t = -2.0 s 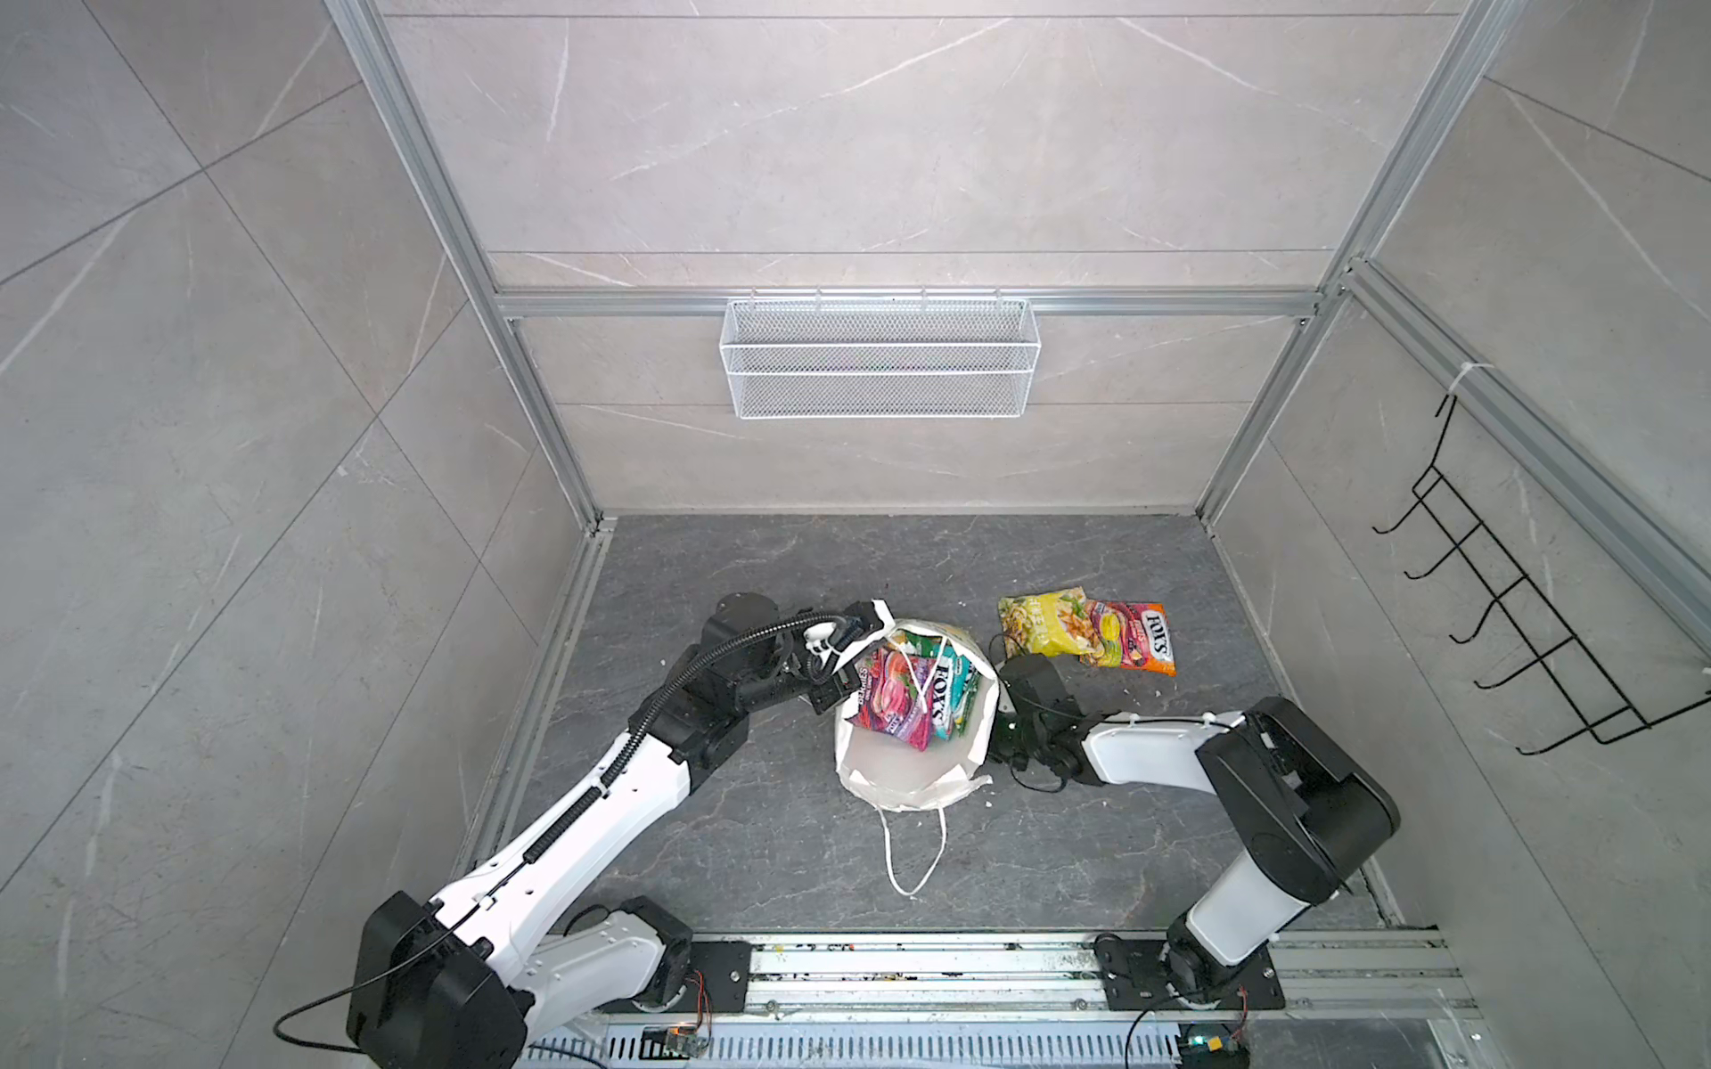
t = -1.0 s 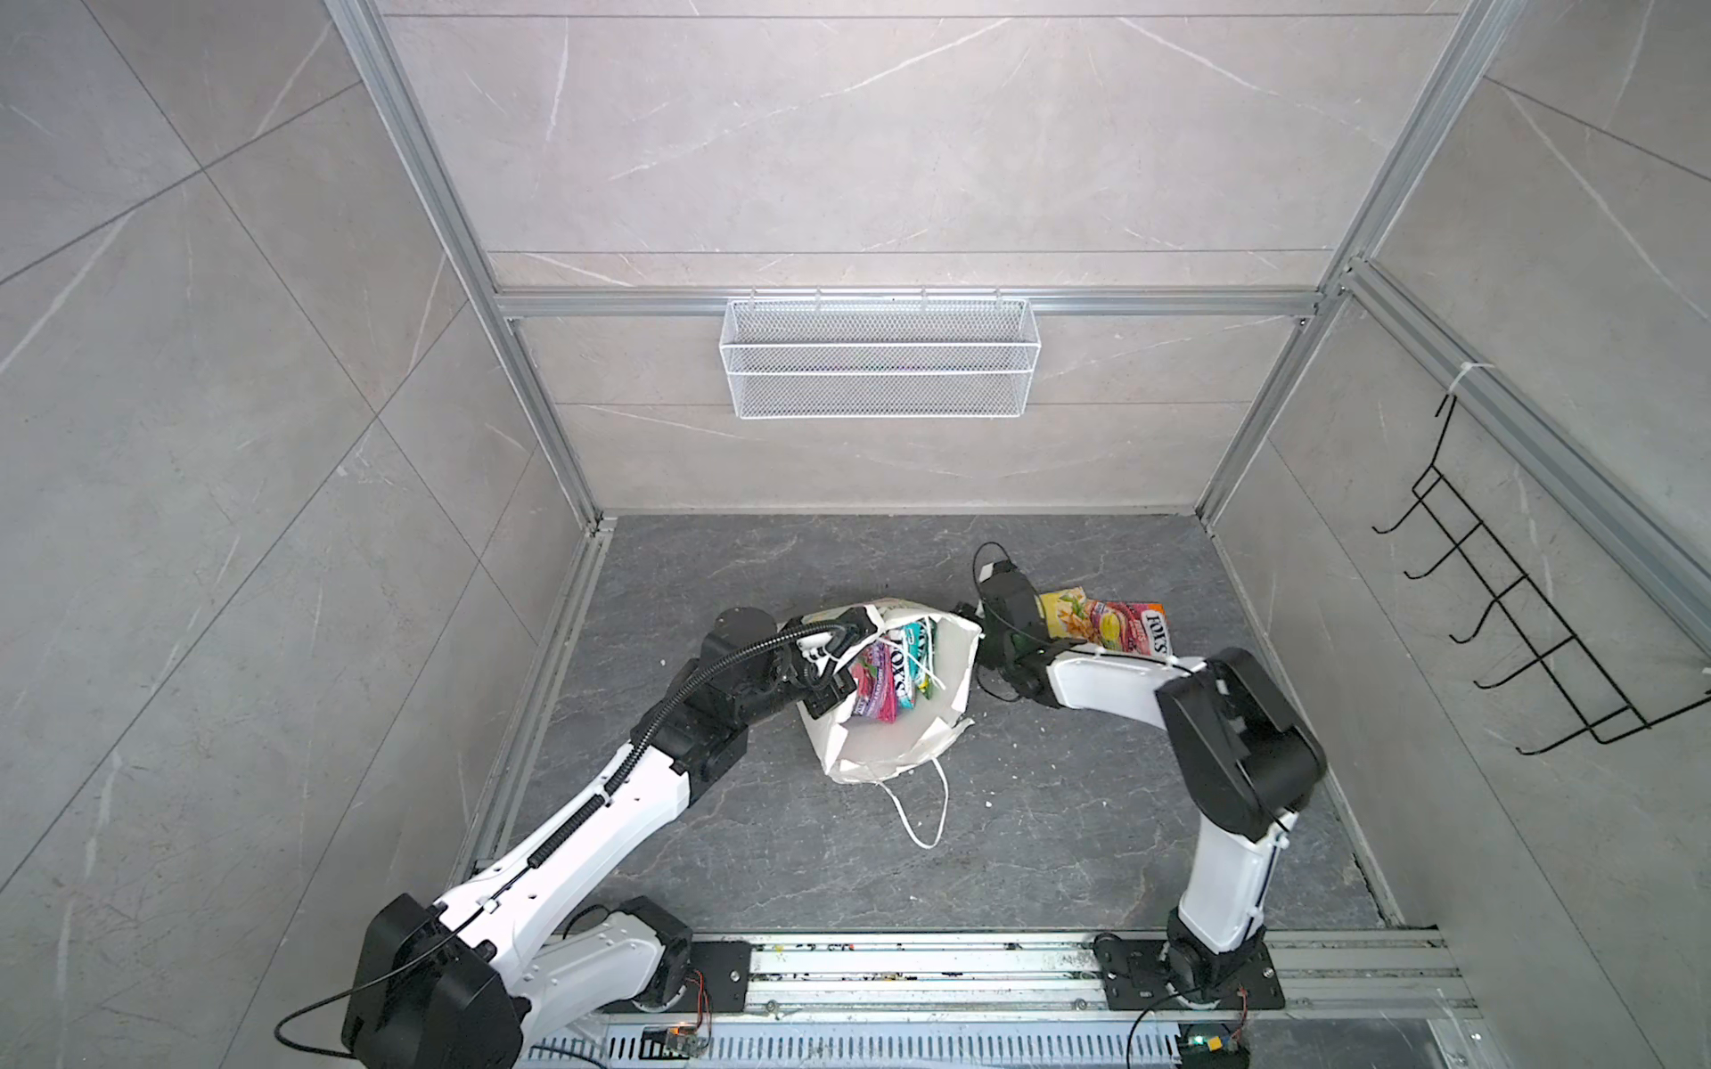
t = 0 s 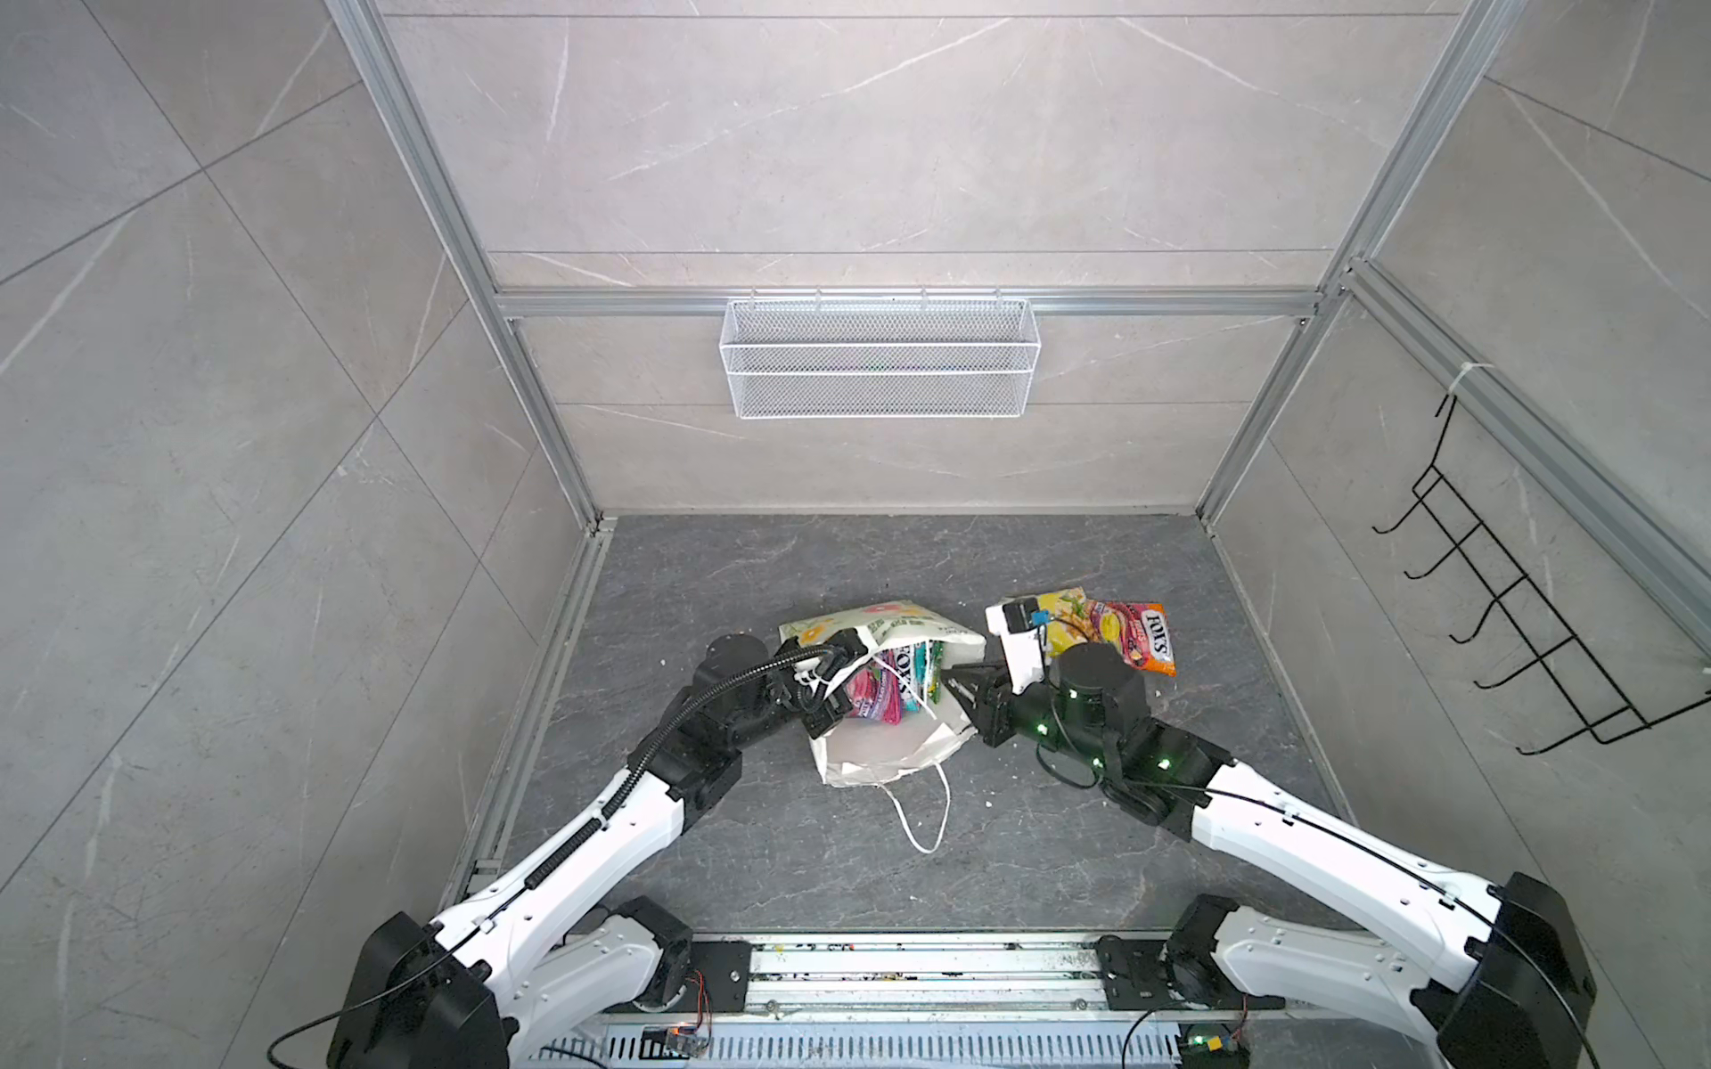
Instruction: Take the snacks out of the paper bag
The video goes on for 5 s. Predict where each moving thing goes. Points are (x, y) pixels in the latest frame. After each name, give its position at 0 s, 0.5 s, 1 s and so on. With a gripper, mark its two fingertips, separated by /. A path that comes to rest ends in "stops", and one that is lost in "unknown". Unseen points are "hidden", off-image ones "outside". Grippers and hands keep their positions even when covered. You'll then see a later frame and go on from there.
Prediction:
right gripper: (941, 671)/(949, 692) (905, 703)/(917, 706) (881, 709)/(897, 700) (873, 701)/(889, 687) (867, 691)/(883, 678) (864, 689)/(879, 676) (864, 687)/(877, 676) (867, 686)/(880, 676) (876, 684)/(886, 675) (884, 682)/(893, 674) (898, 680)/(905, 672)

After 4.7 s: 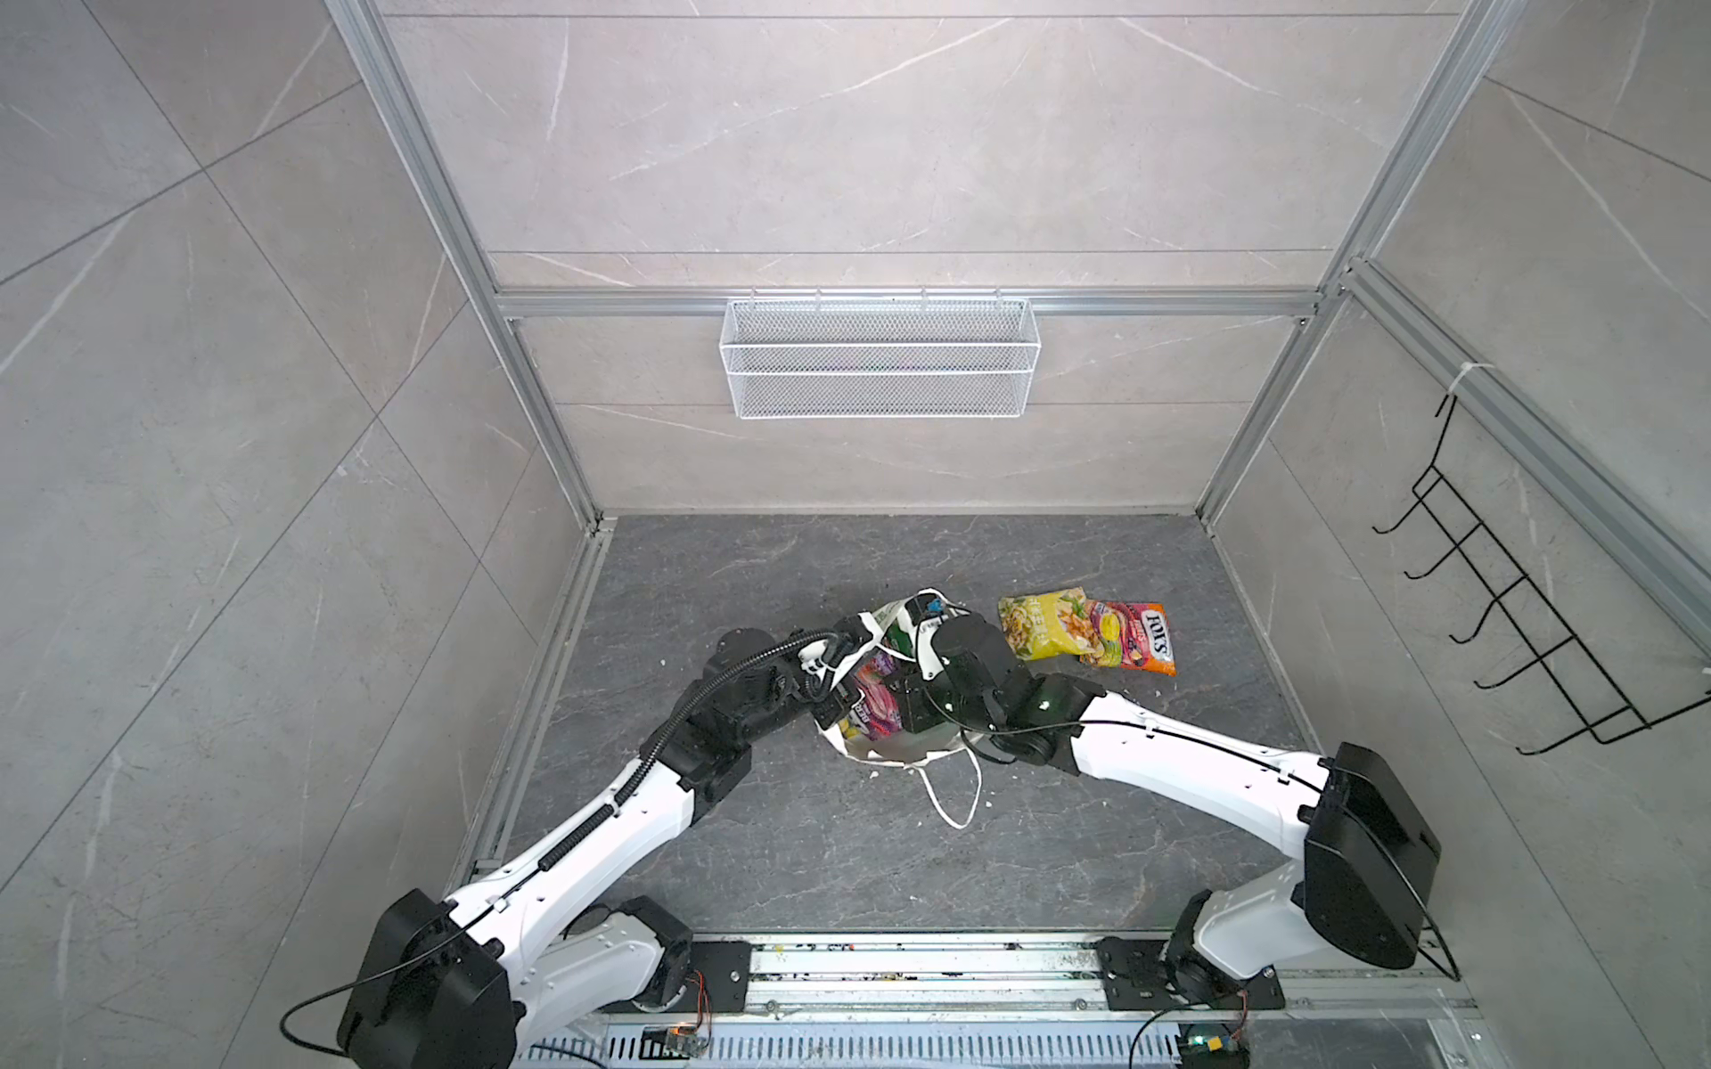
paper bag: (896, 684) (902, 690) (909, 695) (909, 708) (907, 718) (884, 707) stops
green candy packet: (904, 660) (913, 668) (922, 676) (924, 686) (925, 691) (899, 678) (883, 670) (889, 677) (898, 683) (898, 681) hidden
teal candy packet: hidden hidden (938, 665) (944, 686) (946, 693) (916, 671) (899, 662) (908, 673) (916, 679) (914, 676) hidden
right gripper: (888, 681)/(896, 673) (905, 679)/(912, 671) (922, 676)/(928, 668) (968, 739)/(975, 744) (967, 768)/(974, 780) (930, 720)/(936, 735) (938, 670)/(944, 685) (962, 671)/(970, 678) (922, 720)/(937, 711) (888, 720)/(904, 707) (877, 714)/(893, 702)

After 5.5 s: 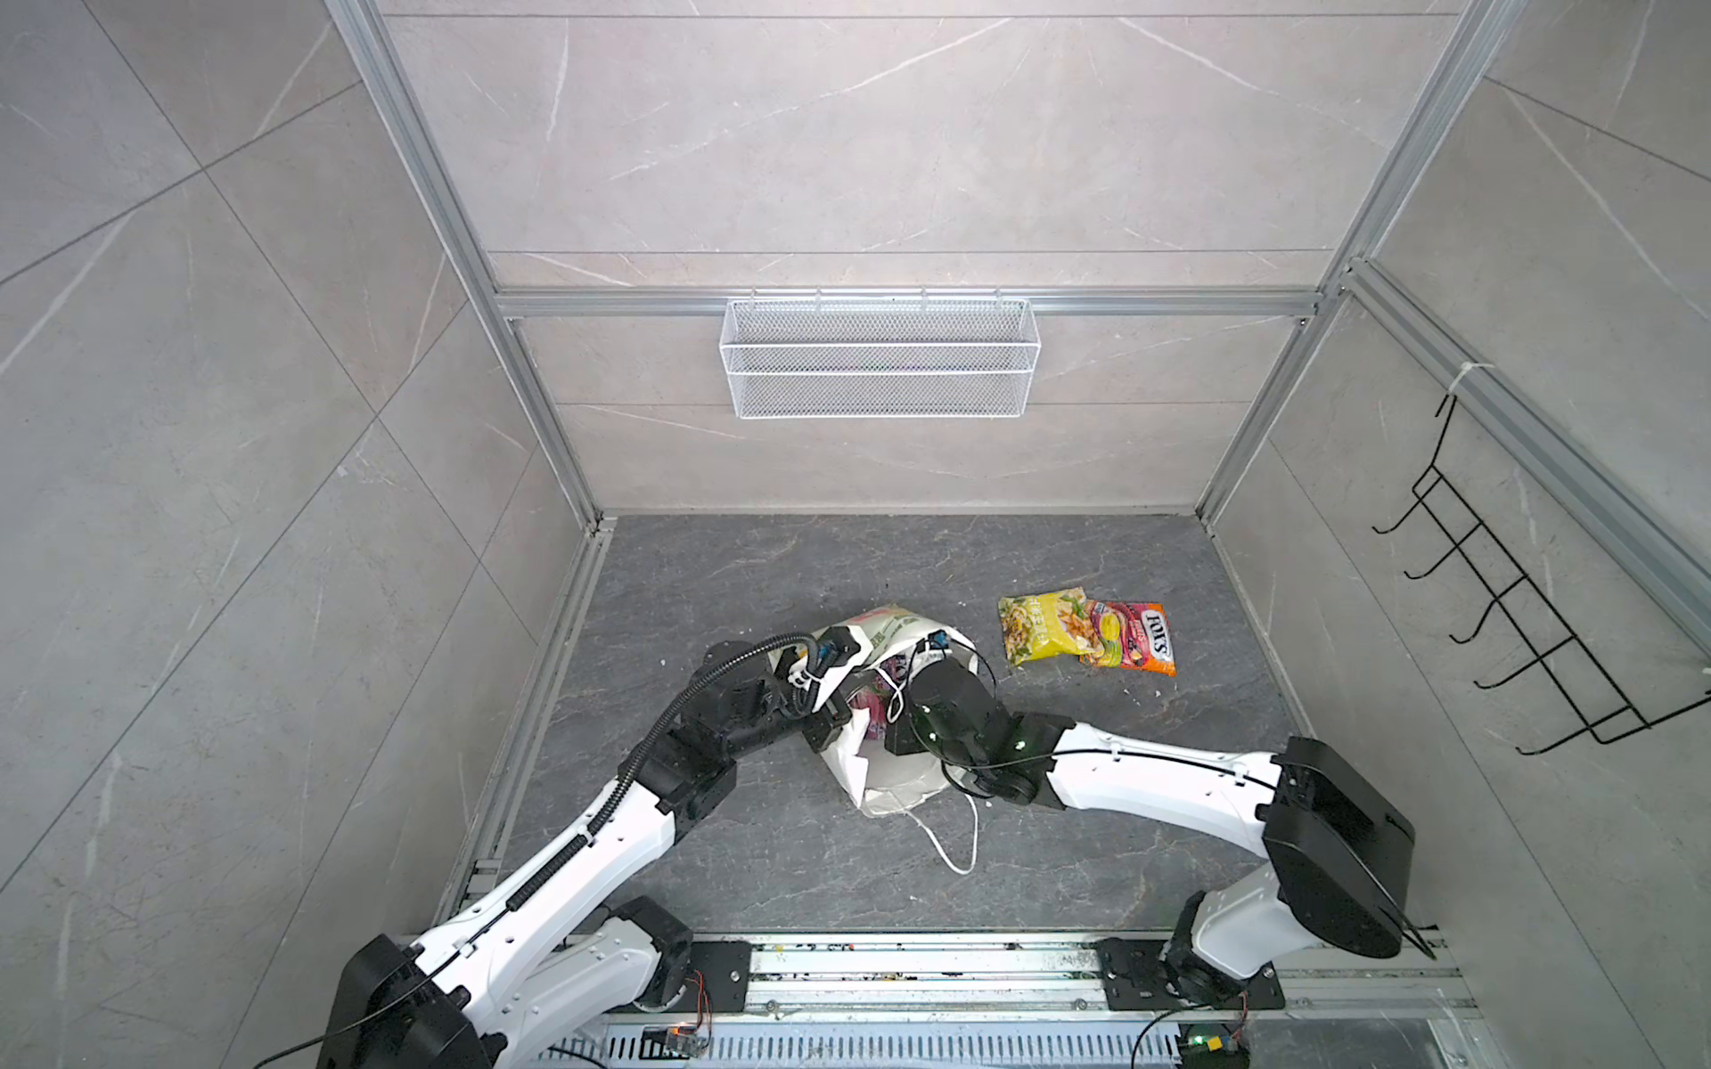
paper bag: (885, 703) (887, 702) (885, 695) (885, 673) (873, 638) (866, 617) (866, 617) (866, 617) (870, 625) (881, 655) (891, 702)
purple-pink candy packet: (877, 703) (886, 701) (895, 710) (901, 679) (968, 645) (1013, 623) (1027, 617) (1024, 623) (1061, 638) (1074, 684) (1046, 713)
green candy packet: hidden (897, 676) (883, 676) (869, 665) (867, 640) (866, 625) (866, 625) (866, 625) (862, 632) (862, 657) (872, 682)
teal candy packet: hidden (914, 670) (909, 666) (898, 655) (903, 628) (906, 612) (906, 612) (906, 612) (907, 622) (913, 653) (920, 681)
left gripper: (839, 714)/(834, 724) (842, 707)/(837, 717) (842, 696)/(837, 706) (837, 665)/(829, 676) (810, 599)/(802, 611) (805, 555)/(795, 568) (831, 545)/(818, 559) (837, 537)/(824, 551) (846, 551)/(834, 563) (862, 600)/(852, 610) (864, 664)/(856, 675)
right gripper: (880, 716)/(890, 708) (911, 719)/(916, 714) (927, 721)/(932, 714) (960, 649)/(965, 641) (1017, 633)/(1024, 625) (1056, 620)/(1064, 612) (1069, 615)/(1077, 607) (1067, 617)/(1075, 609) (1091, 634)/(1097, 626) (1092, 676)/(1095, 668) (1075, 709)/(1077, 701)

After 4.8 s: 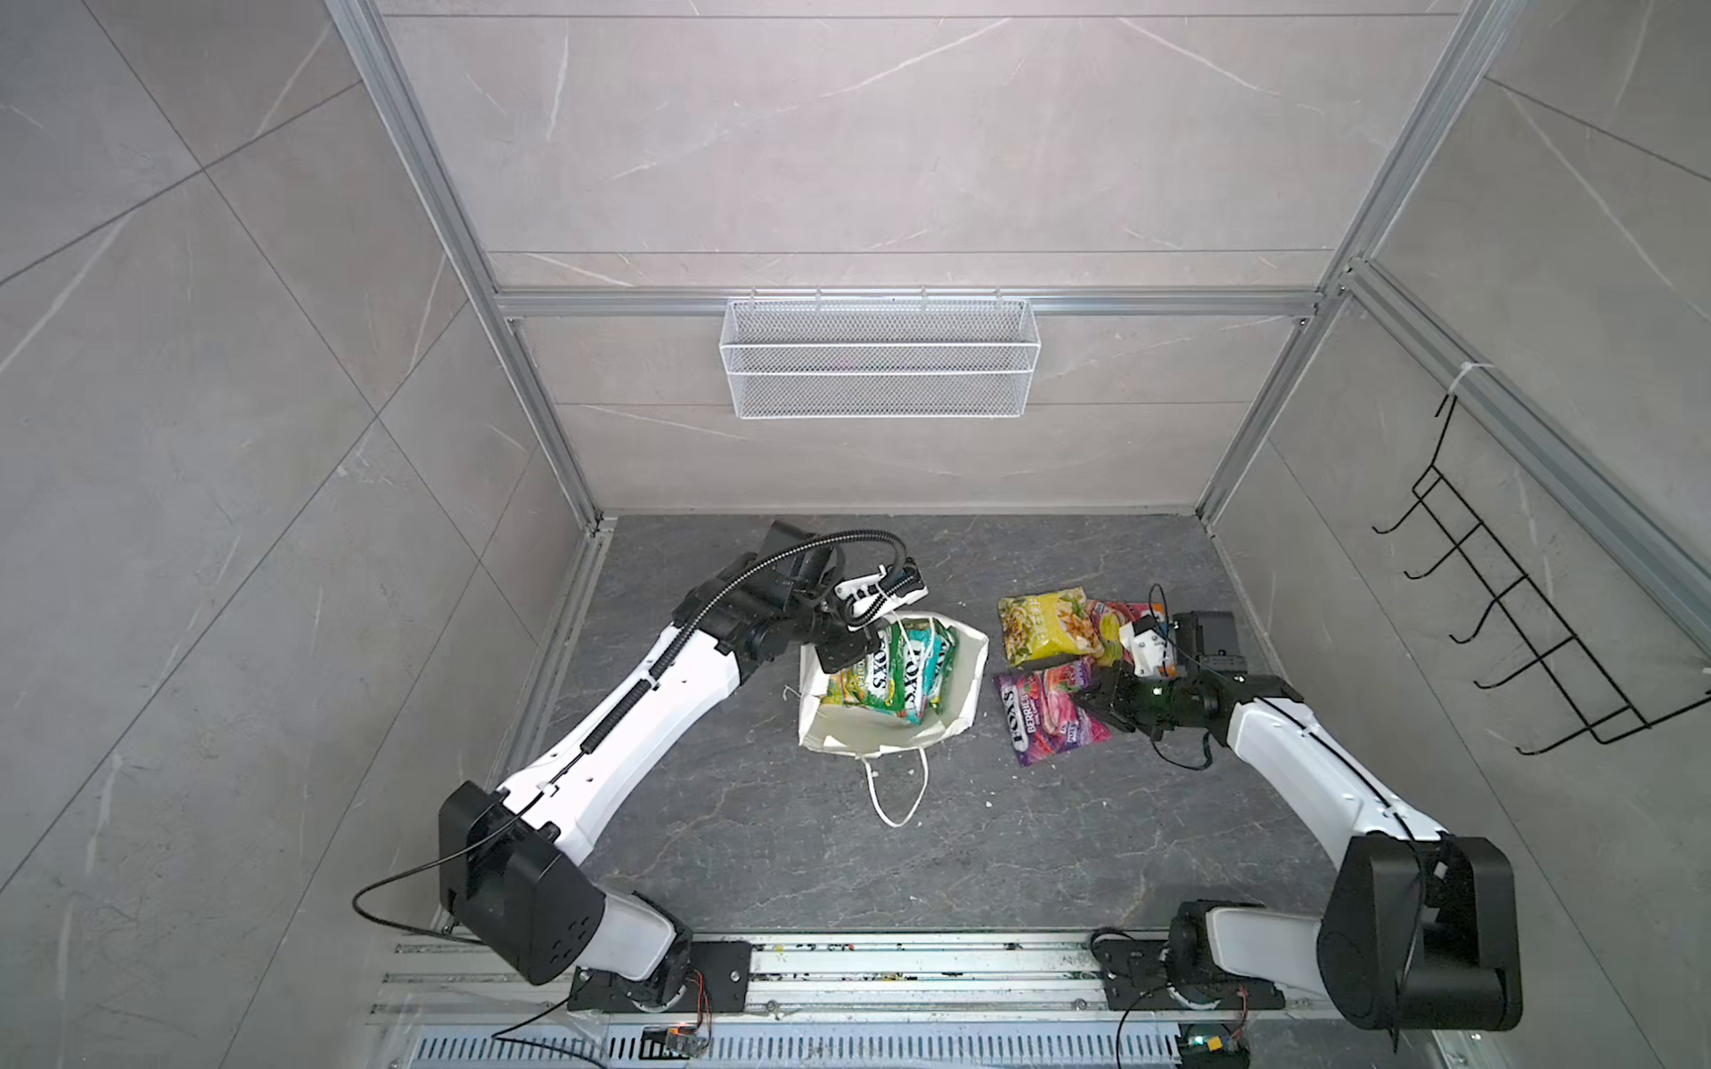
paper bag: (888, 684) (894, 714) (896, 720) (896, 723) (896, 726) (896, 735) (880, 729) (869, 719) (869, 715) (875, 724) (858, 730)
green candy packet: (872, 673) (873, 691) (875, 699) (878, 701) (879, 702) (886, 706) (881, 703) (873, 698) (872, 694) (873, 700) (861, 716)
teal candy packet: (920, 671) (922, 692) (926, 701) (928, 703) (930, 705) (930, 710) (914, 702) (903, 692) (902, 688) (905, 697) (893, 711)
left gripper: (872, 641)/(864, 652) (864, 683)/(856, 693) (870, 694)/(862, 705) (872, 698)/(864, 709) (872, 700)/(864, 710) (870, 703)/(862, 714) (864, 706)/(856, 716) stops
right gripper: (1075, 700)/(1077, 692) (1078, 709)/(1081, 701) (1086, 696)/(1090, 685) (1074, 700)/(1079, 685) (1030, 733)/(1038, 721) (980, 763)/(986, 749) (939, 748)/(946, 732) (935, 726)/(943, 710) (947, 719)/(955, 705) (948, 756)/(956, 741) (920, 756)/(928, 740)

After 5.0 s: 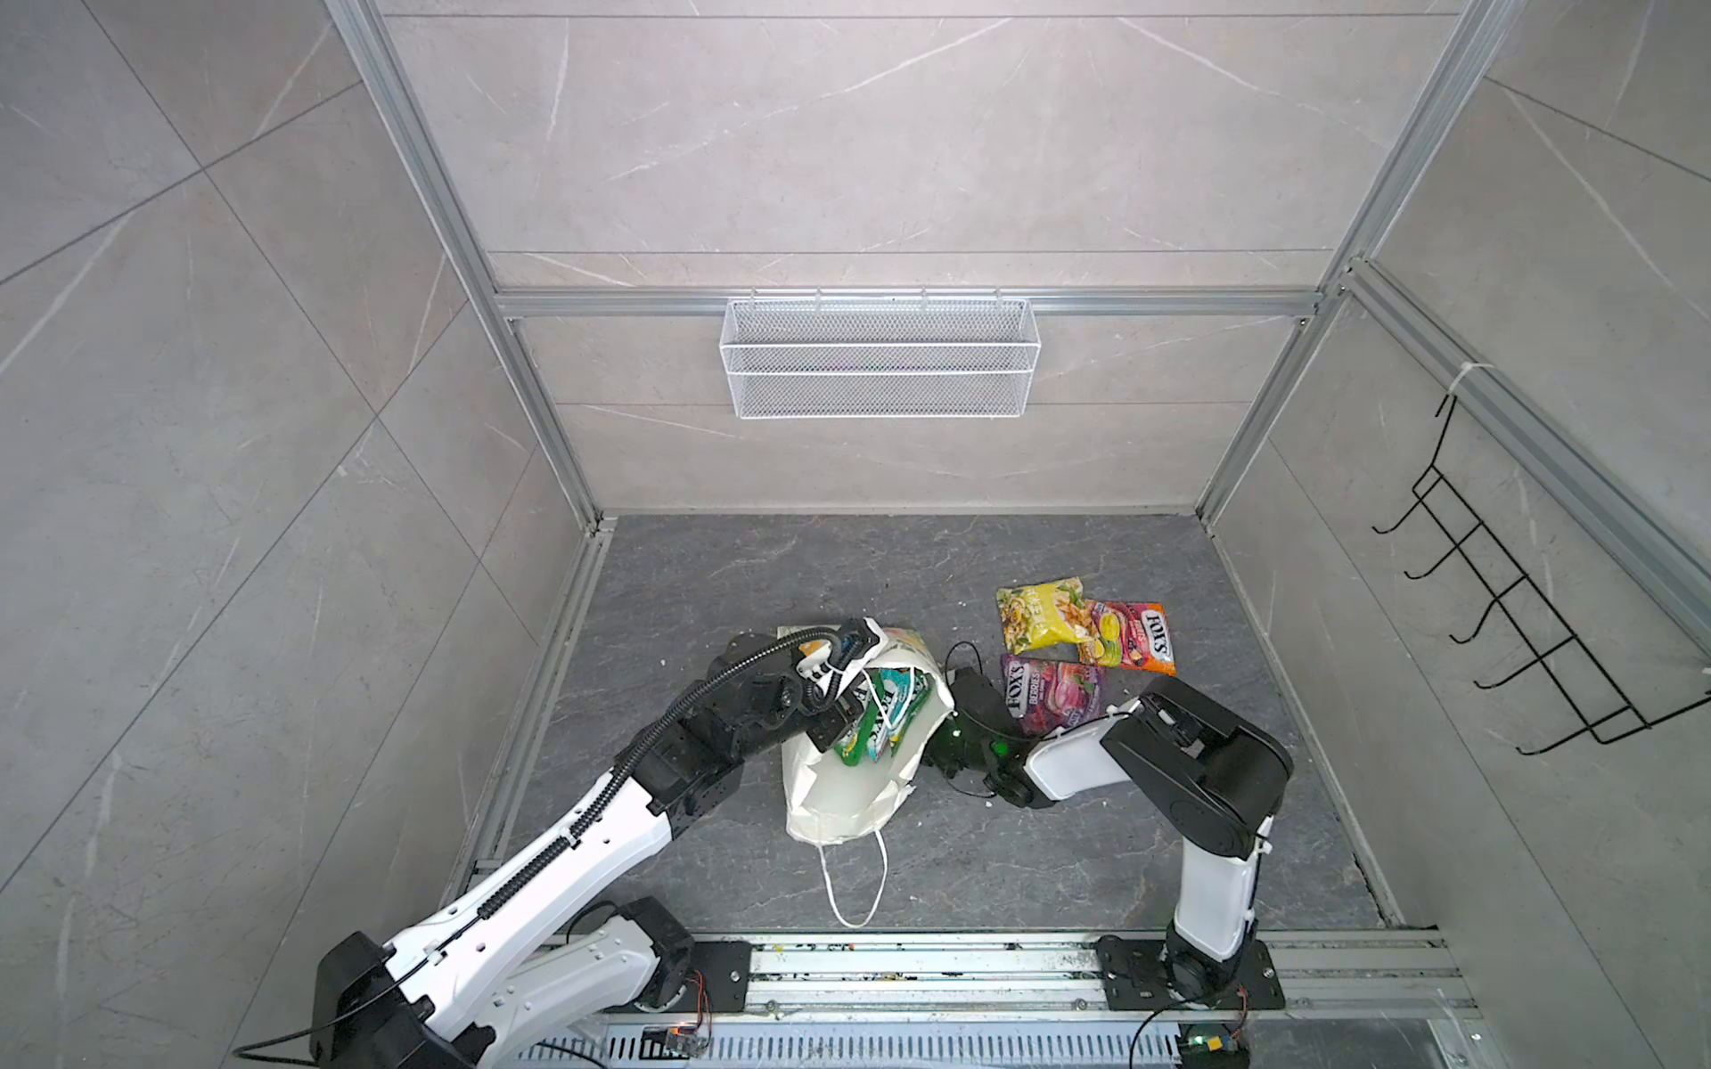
paper bag: (858, 730) (847, 678) (842, 680) (839, 695) (849, 696) (858, 698) stops
green candy packet: (861, 716) (843, 674) (839, 671) (839, 679) (849, 684) (858, 690) stops
teal candy packet: (893, 711) (866, 660) (861, 657) (861, 665) (867, 669) (874, 673) (880, 679) (880, 679) hidden hidden hidden
left gripper: (855, 711)/(847, 722) (835, 680)/(827, 690) (829, 675)/(821, 685) (826, 676)/(818, 687) (833, 685)/(825, 696) stops
right gripper: (920, 756)/(928, 740) (909, 694)/(912, 676) (894, 689)/(903, 675) (880, 698)/(896, 690) (888, 700)/(902, 692) (896, 703)/(909, 695) (872, 722)/(885, 708) (861, 716)/(874, 700) (855, 715)/(868, 698) (849, 714)/(862, 695) (841, 710)/(854, 692)

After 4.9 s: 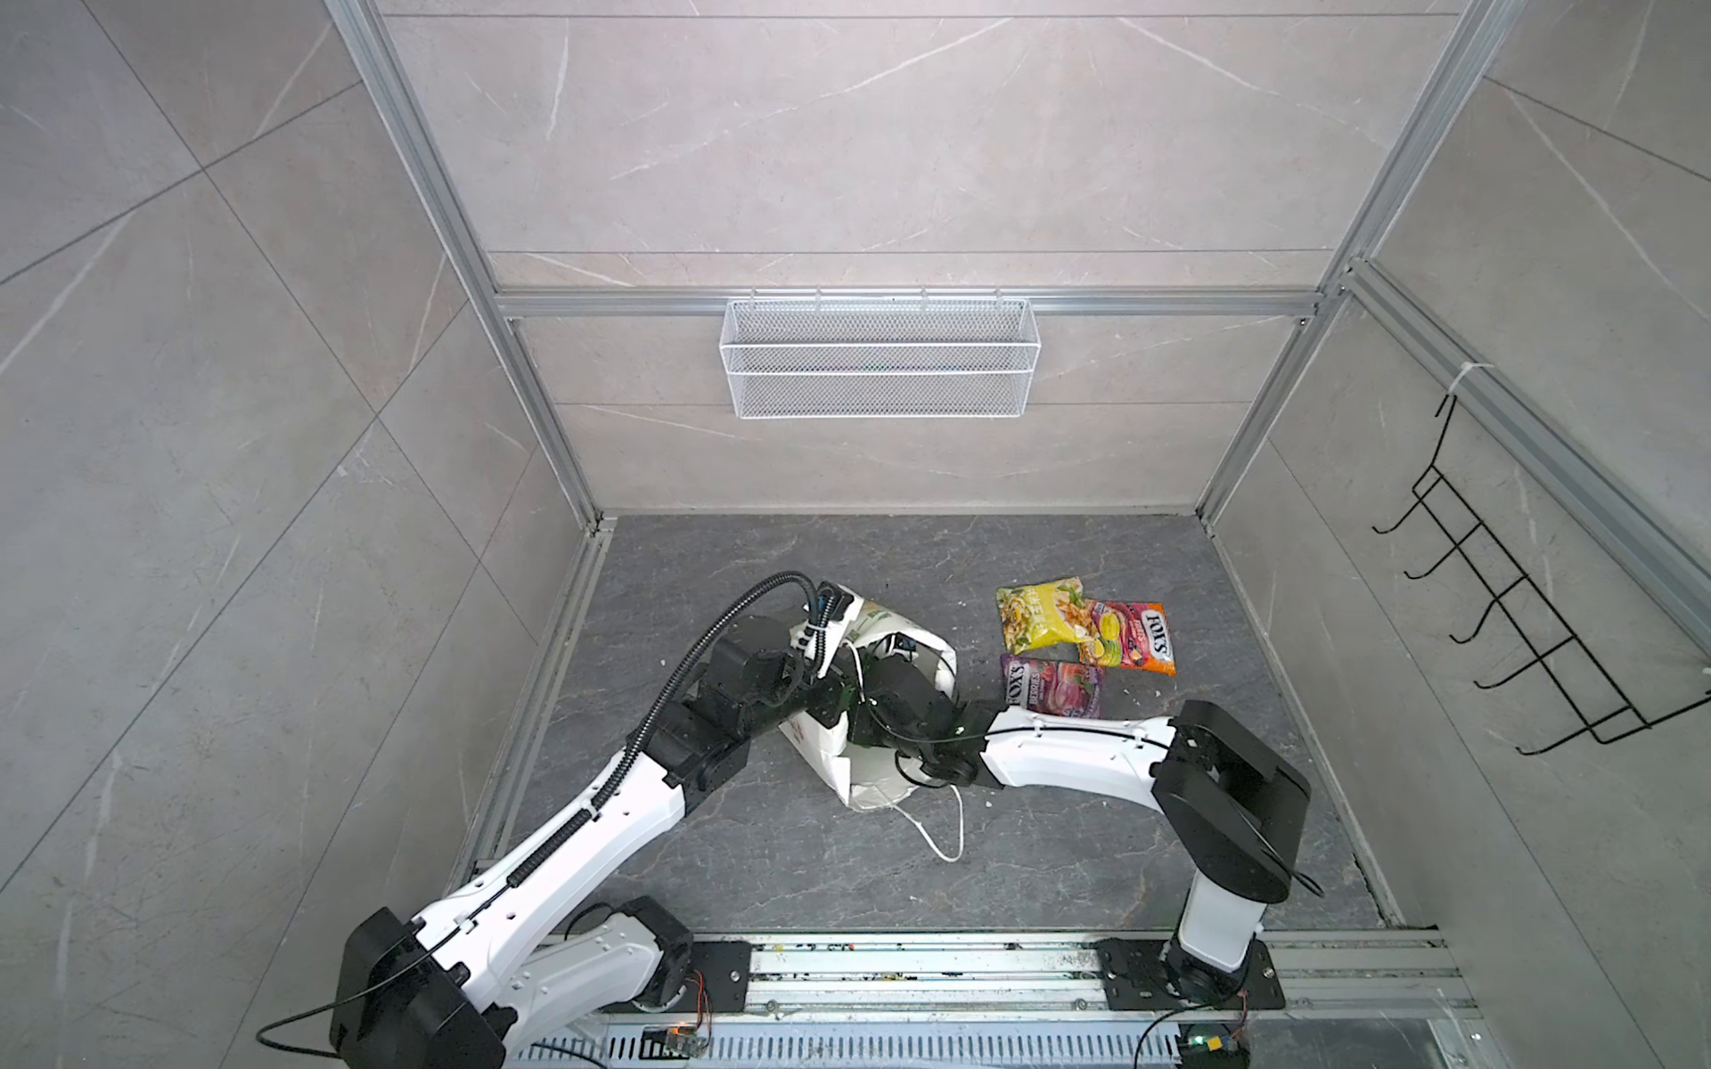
green candy packet: (858, 695) (858, 695) (864, 701) (864, 703) (865, 701) (868, 696) (872, 690) (914, 681) (956, 672) (1067, 622) (1112, 656)
right gripper: (842, 711)/(855, 692) (837, 706)/(850, 690) (841, 703)/(850, 692) (828, 701)/(836, 690) (839, 700)/(847, 691) (856, 699)/(863, 691) (872, 698)/(877, 690) (914, 682)/(920, 674) (956, 666)/(964, 658) (1059, 622)/(1067, 614) (1110, 635)/(1115, 627)

